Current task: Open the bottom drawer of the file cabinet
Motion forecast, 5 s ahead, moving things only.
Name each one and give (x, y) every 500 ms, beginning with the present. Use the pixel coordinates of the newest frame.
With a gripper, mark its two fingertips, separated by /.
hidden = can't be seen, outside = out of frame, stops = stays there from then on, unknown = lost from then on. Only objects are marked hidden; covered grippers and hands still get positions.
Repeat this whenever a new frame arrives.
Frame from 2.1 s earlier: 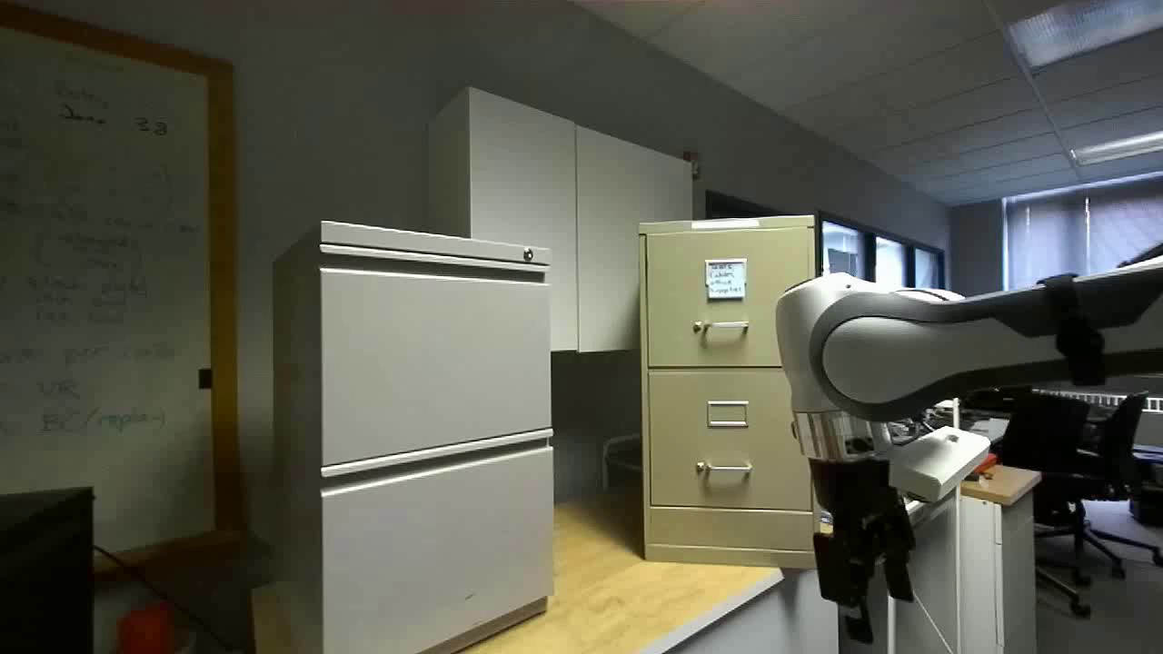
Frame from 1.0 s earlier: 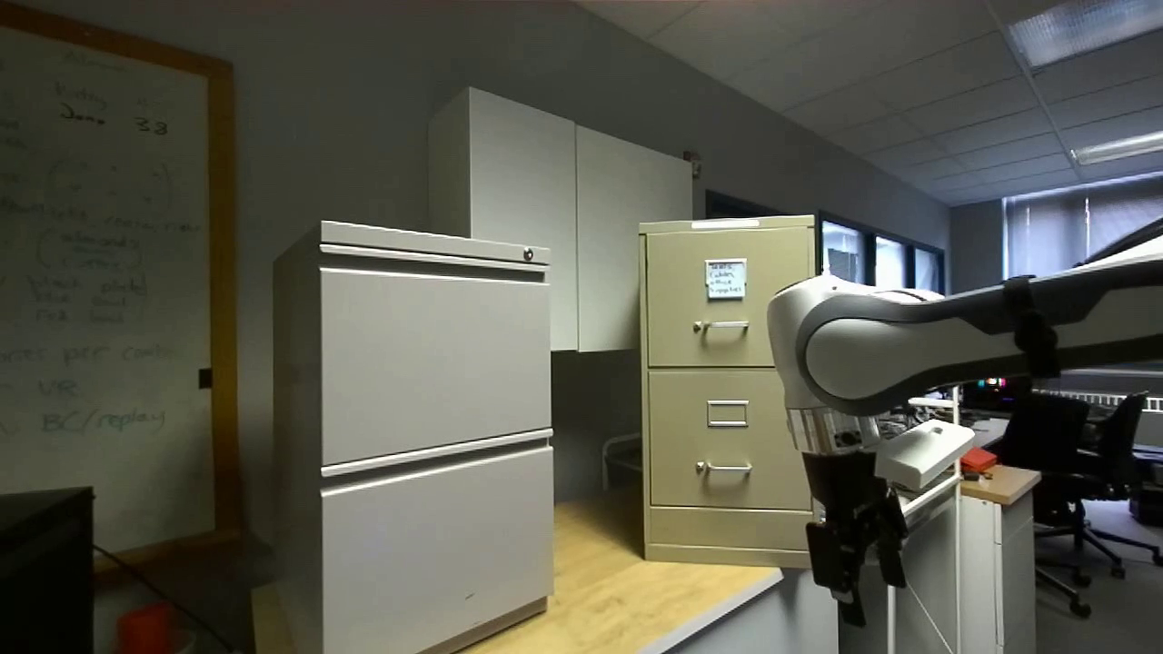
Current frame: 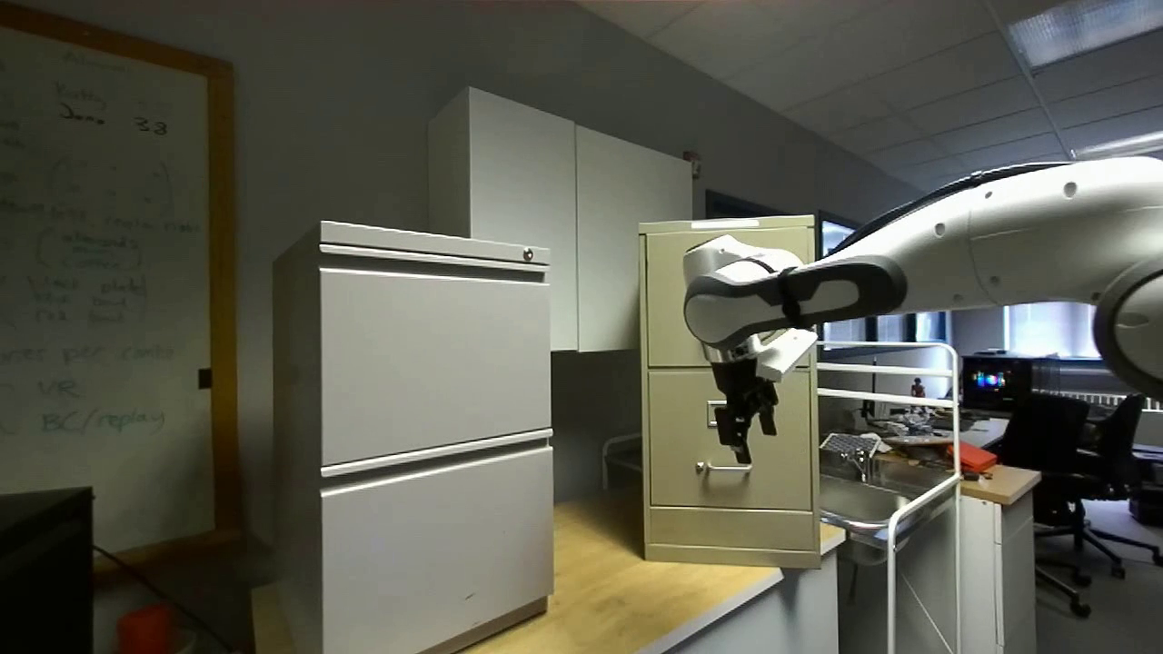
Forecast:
gripper: (772, 436)/(748, 462) (743, 417)/(727, 442) (736, 434)/(719, 458) (713, 445)/(697, 468) (725, 450)/(713, 477) (731, 433)/(722, 463) (726, 436)/(717, 466) (721, 447)/(712, 475) stops

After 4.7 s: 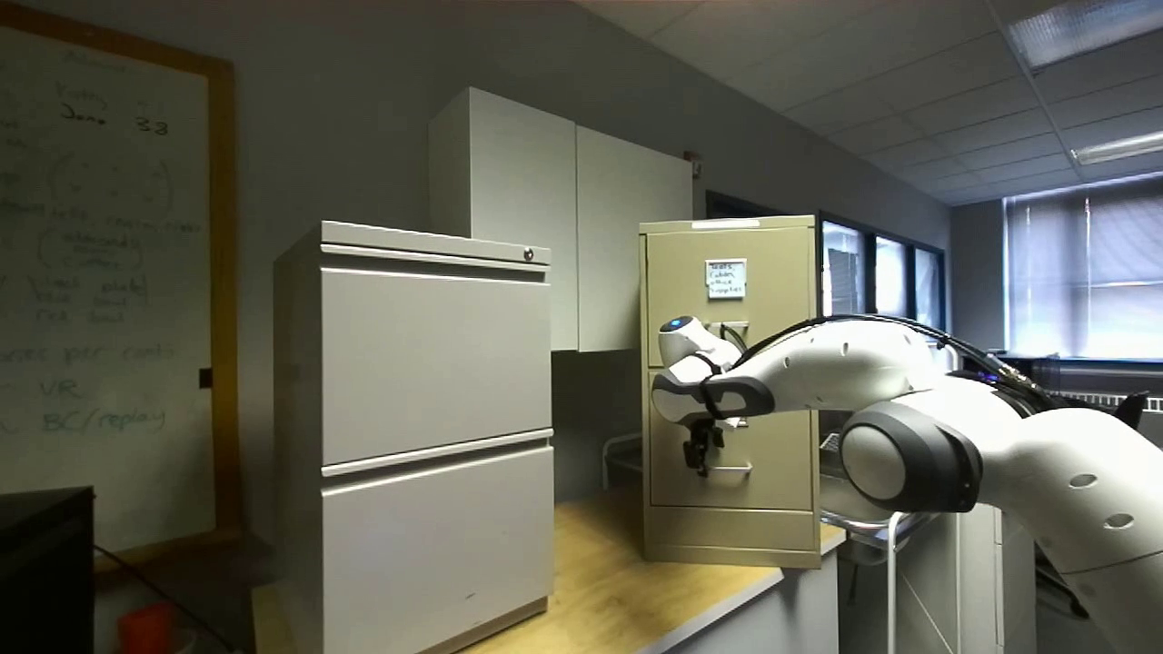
beige file cabinet drawer: (730, 440) (730, 440) (730, 440) (730, 440) (730, 440) (730, 440) (731, 441) (732, 442) (733, 446) (738, 455) (742, 462)
gripper: (720, 447)/(704, 474) (720, 448)/(706, 475) (726, 469)/(716, 497) (726, 469)/(716, 497) (717, 469)/(709, 497) (720, 474)/(716, 492) (719, 475)/(718, 480) (718, 474)/(718, 479) (722, 481)/(723, 486) (728, 493)/(729, 498) (732, 501)/(733, 507)

